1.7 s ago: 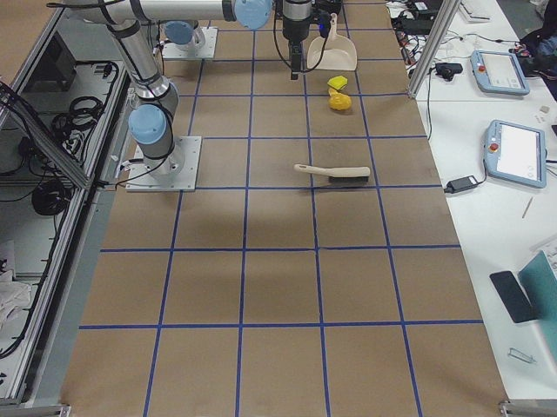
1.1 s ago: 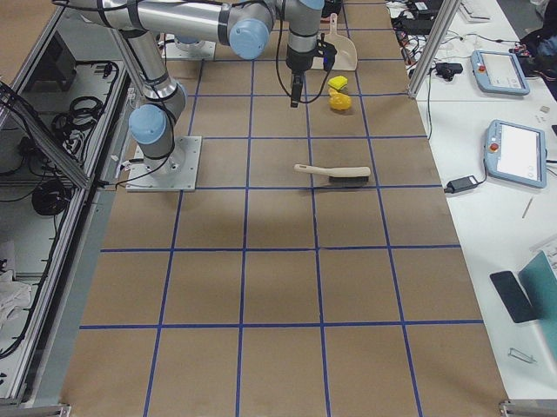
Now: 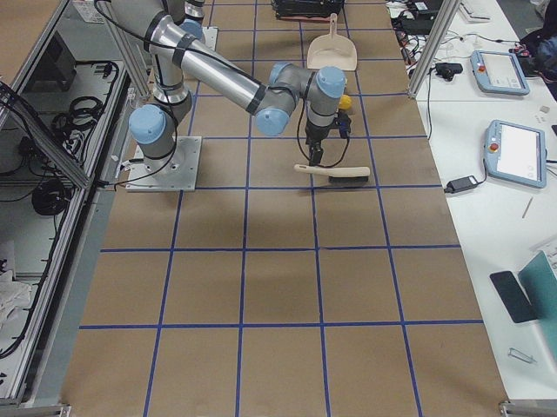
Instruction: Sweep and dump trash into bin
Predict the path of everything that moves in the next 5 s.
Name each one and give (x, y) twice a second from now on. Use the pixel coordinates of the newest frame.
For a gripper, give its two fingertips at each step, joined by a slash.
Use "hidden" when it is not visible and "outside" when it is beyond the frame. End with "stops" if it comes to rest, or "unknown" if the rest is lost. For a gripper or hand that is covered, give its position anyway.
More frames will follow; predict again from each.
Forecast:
cream hand brush with black bristles: (339, 174) (339, 174) (339, 174) (339, 174) (339, 174) (339, 174) (340, 173) (341, 166) (342, 144) (342, 122) (338, 110)
robot's left gripper: (341, 10)/(324, 11) (342, 21)/(325, 21) (341, 25)/(325, 25) (339, 26)/(326, 26) stops
robot's right gripper: (308, 145)/(311, 165) (309, 156)/(311, 176) (307, 161)/(308, 181) (306, 163)/(307, 181) (307, 165)/(307, 180) (308, 166)/(308, 179) (308, 170)/(308, 176) (313, 162)/(313, 168) (318, 132)/(319, 137) (314, 112)/(313, 117) (309, 102)/(308, 107)

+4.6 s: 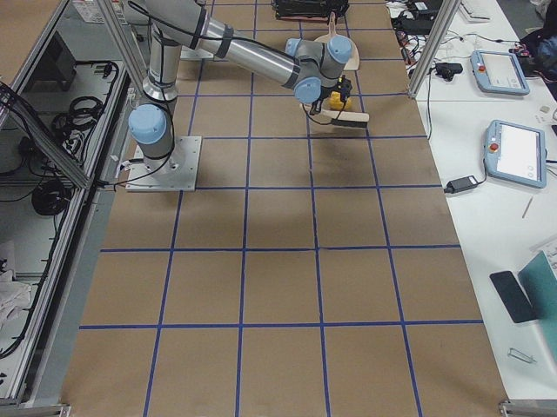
cream hand brush with black bristles: (342, 117) (337, 108) (337, 100) (338, 92) (338, 83) (336, 75) (335, 67) (333, 60) (332, 54) (332, 49) (339, 63)
yellow sponge piece: hidden (338, 83) (335, 78) (332, 74) (330, 69) (328, 65) (327, 61) (325, 58) stops
orange-yellow lumpy toy food: (340, 102) (340, 99) (342, 92) (344, 85) (346, 77) (346, 70) (346, 63) (346, 58) stops
small pale bread piece: hidden (332, 91) (334, 86) (335, 79) (336, 74) hidden hidden hidden hidden hidden hidden
robot's right gripper: (312, 109)/(312, 114) (308, 100)/(307, 105) (308, 95)/(307, 100) (312, 87)/(311, 91) (313, 77)/(312, 81) (309, 68)/(308, 73) (307, 59)/(306, 64) (307, 51)/(306, 55) (309, 42)/(308, 46) (306, 37)/(304, 41) (309, 52)/(307, 56)

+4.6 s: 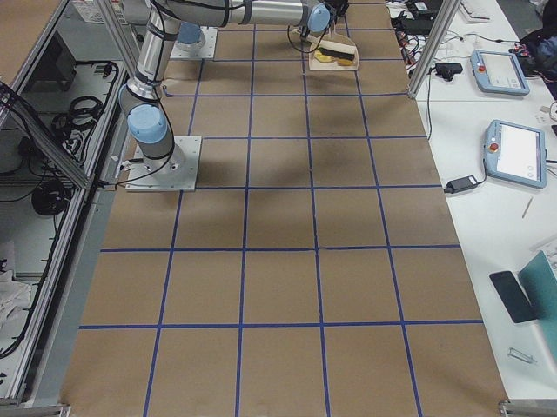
cream hand brush with black bristles: (332, 48) (340, 66) (347, 91) (348, 115) (344, 134) (341, 153) (339, 164) (339, 168) (340, 171) stops
beige dustpan: (334, 50) (336, 47) (338, 33) (339, 23) hidden hidden hidden hidden hidden hidden hidden
orange-yellow lumpy toy food: (345, 58) (347, 55) (350, 42) (352, 31) hidden hidden hidden hidden hidden hidden hidden
robot's left gripper: (335, 26)/(328, 26) (335, 25)/(328, 25) (333, 16)/(327, 16) outside outside outside outside outside outside outside outside
robot's right gripper: (305, 38)/(303, 43) (311, 56)/(309, 60) (317, 85)/(316, 89) (316, 109)/(316, 114) (311, 135)/(311, 140) (308, 151)/(308, 157) (306, 160)/(306, 166) (306, 165)/(306, 171) (305, 168)/(305, 174) (307, 170)/(307, 176) (310, 171)/(310, 177)

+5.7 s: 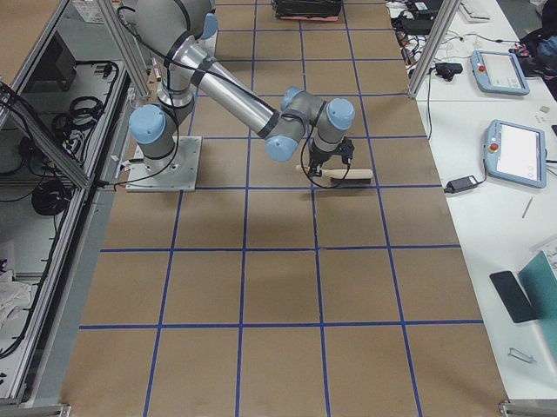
beige dustpan: hidden hidden hidden hidden (319, 1) (328, 12) (333, 37) (333, 41) (333, 46) stops
robot's left gripper: outside outside outside outside outside outside (336, 11)/(329, 10) (337, 20)/(331, 20) (336, 22)/(330, 22) (339, 21)/(326, 20) (339, 15)/(327, 15)
robot's right gripper: (310, 170)/(310, 176) (309, 170)/(309, 176) (309, 170)/(309, 176) (309, 170)/(309, 177) (310, 164)/(310, 179) (313, 147)/(313, 168) (310, 112)/(311, 133) (299, 83)/(303, 102) (293, 68)/(299, 86) stops

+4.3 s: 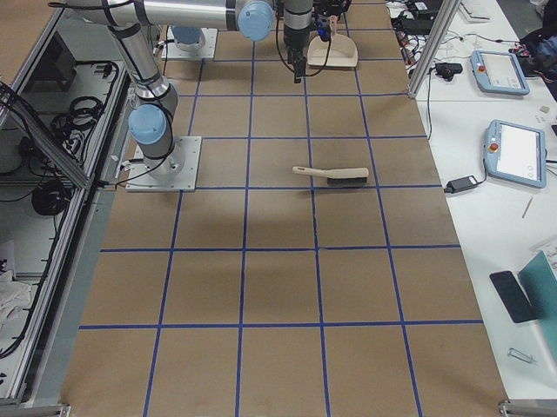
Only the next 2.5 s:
robot's left gripper: (338, 22)/(327, 21) (339, 18)/(326, 18) (337, 7)/(326, 9) outside/(312, 0) outside outside

